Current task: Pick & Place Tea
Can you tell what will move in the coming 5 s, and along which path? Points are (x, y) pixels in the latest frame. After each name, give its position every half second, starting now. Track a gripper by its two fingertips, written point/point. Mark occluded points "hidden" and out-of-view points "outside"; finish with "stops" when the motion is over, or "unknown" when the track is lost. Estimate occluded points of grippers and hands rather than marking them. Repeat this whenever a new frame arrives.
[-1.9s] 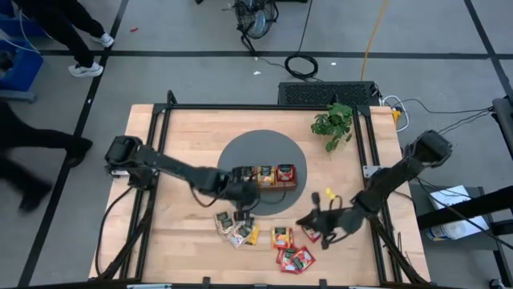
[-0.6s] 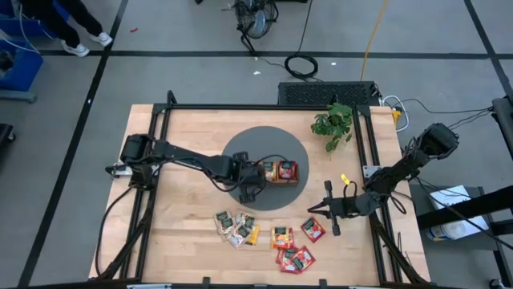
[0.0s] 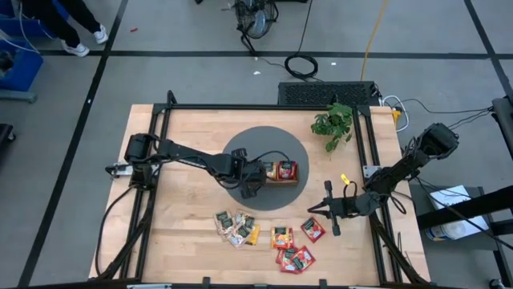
yellow tea bag: (281, 237) (281, 237) (281, 237) (281, 237) (281, 237) (279, 235) (277, 226) stops
robot's left gripper: (251, 170)/(251, 171) (252, 169)/(252, 170) (253, 225)/(253, 226) (257, 247)/(257, 248) (260, 243)/(260, 245) (258, 245)/(258, 246) (259, 244)/(258, 245) (263, 240)/(263, 242) (273, 248)/(272, 249) (274, 250)/(274, 251) (281, 228)/(281, 229)
robot's right gripper: (307, 211)/(307, 211) (307, 211)/(307, 211) (308, 217)/(308, 217) (305, 223)/(305, 223) (288, 237)/(288, 237) (275, 228)/(275, 228) (269, 218)/(269, 218) (267, 219)/(267, 219) (289, 238)/(289, 238) stops

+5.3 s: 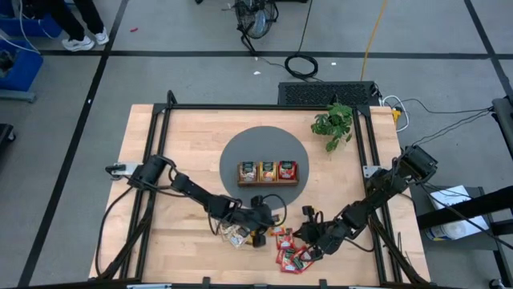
red tea bag: (285, 238) (285, 238) (285, 238) (285, 238) (288, 238) (293, 238) (295, 238) (293, 234) (293, 223) (293, 217) (293, 217)
robot's left gripper: (275, 223)/(275, 224) (267, 219)/(267, 220) (270, 239)/(270, 240) (277, 247)/(277, 248) (277, 241)/(277, 242) (281, 239)/(281, 240) (281, 239)/(281, 240) (280, 236)/(280, 237) (282, 225)/(282, 226) (279, 216)/(280, 226) (284, 210)/(286, 227)
robot's right gripper: (292, 236)/(292, 236) (295, 238)/(295, 238) (295, 235)/(295, 235) (297, 238)/(297, 237) (293, 236)/(294, 232) (297, 232)/(298, 229) (296, 234)/(296, 233) (295, 230)/(295, 230) (299, 219)/(299, 219) stops

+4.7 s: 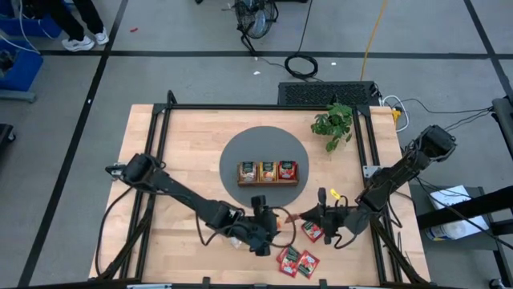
red tea bag: (293, 218) (292, 217) (290, 217) (286, 220) (282, 220) (282, 217) (283, 215) (285, 214) (286, 205) (287, 191) (288, 177)
robot's left gripper: (280, 216)/(281, 231) (287, 213)/(288, 226) (285, 219)/(285, 220) (278, 220)/(278, 220) (277, 220)/(277, 220) (278, 216)/(278, 216) (278, 215)/(278, 215) (279, 214)/(279, 214) (279, 216)/(279, 217) (272, 215)/(271, 226) (242, 227)/(243, 228)
robot's right gripper: (300, 216)/(300, 216) (295, 217)/(295, 217) (293, 216)/(293, 216) (293, 220)/(293, 217) (289, 222)/(288, 216) (286, 217)/(286, 211) (284, 218)/(283, 212) (284, 217)/(283, 213) (284, 214)/(284, 214) (284, 209)/(284, 209) (290, 178)/(290, 178)

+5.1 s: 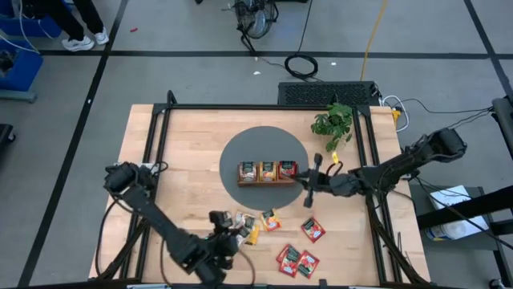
robot's left gripper: (240, 229)/(240, 229) (236, 231)/(236, 231) (240, 228)/(240, 228) (240, 228)/(240, 229) (240, 227)/(241, 230) (245, 232)/(245, 235) (270, 218)/(270, 221) (264, 213)/(265, 215) (258, 207)/(261, 215) (251, 204)/(256, 214) (258, 207)/(262, 217)
robot's right gripper: (290, 174)/(290, 174) (294, 166)/(294, 166) (293, 165)/(293, 165) (290, 167)/(290, 167) (289, 167)/(289, 164) (282, 192)/(282, 187) (276, 224)/(276, 223) (271, 227)/(271, 227) (274, 225)/(274, 225) (277, 222)/(277, 222) (278, 222)/(278, 222)

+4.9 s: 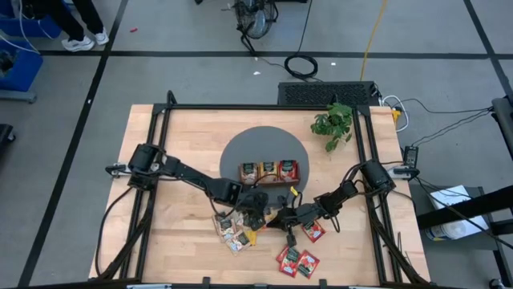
yellow tea bag: (268, 219) (268, 219) (267, 219) (265, 223) (281, 223) (281, 217) (282, 212) (278, 214) (284, 215) (286, 215) (280, 216)
robot's left gripper: (258, 207)/(262, 217) (257, 212)/(260, 220) (258, 217)/(258, 217) (262, 218)/(262, 218) (274, 218)/(274, 218) (275, 213)/(275, 213) (279, 210)/(279, 211) (274, 213)/(275, 220) (276, 212)/(277, 230) (281, 217)/(281, 221) (277, 218)/(277, 218)
robot's right gripper: (278, 222)/(278, 222) (278, 222)/(278, 222) (278, 221)/(278, 221) (281, 232)/(280, 228) (289, 223)/(288, 212) (288, 220)/(285, 210) (285, 214)/(285, 211) (285, 212)/(285, 212) (287, 216)/(287, 216) (287, 214)/(287, 214) (288, 216)/(287, 212)

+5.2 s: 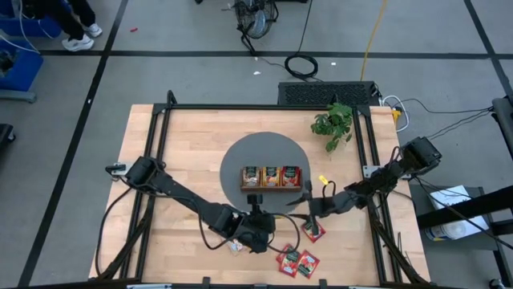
yellow tea bag: (276, 216) (277, 215) (276, 213) (272, 208) (273, 177) stops
robot's left gripper: (273, 217)/(273, 217) (273, 215)/(273, 215) (273, 213)/(273, 213) (254, 213)/(254, 223) (239, 242)/(238, 242) (240, 234)/(240, 234) (241, 235)/(241, 236) (242, 235)/(242, 237) (243, 237)/(243, 238) (238, 236)/(239, 239) (235, 229)/(236, 232)
robot's right gripper: (287, 214)/(286, 205) (277, 224)/(276, 215) (276, 215)/(276, 215) (273, 209)/(273, 208) (272, 180)/(272, 180) (271, 175)/(271, 175) (270, 175)/(270, 175) (271, 176)/(272, 171) (275, 187)/(275, 181) (281, 229)/(281, 228) (261, 222)/(261, 222)

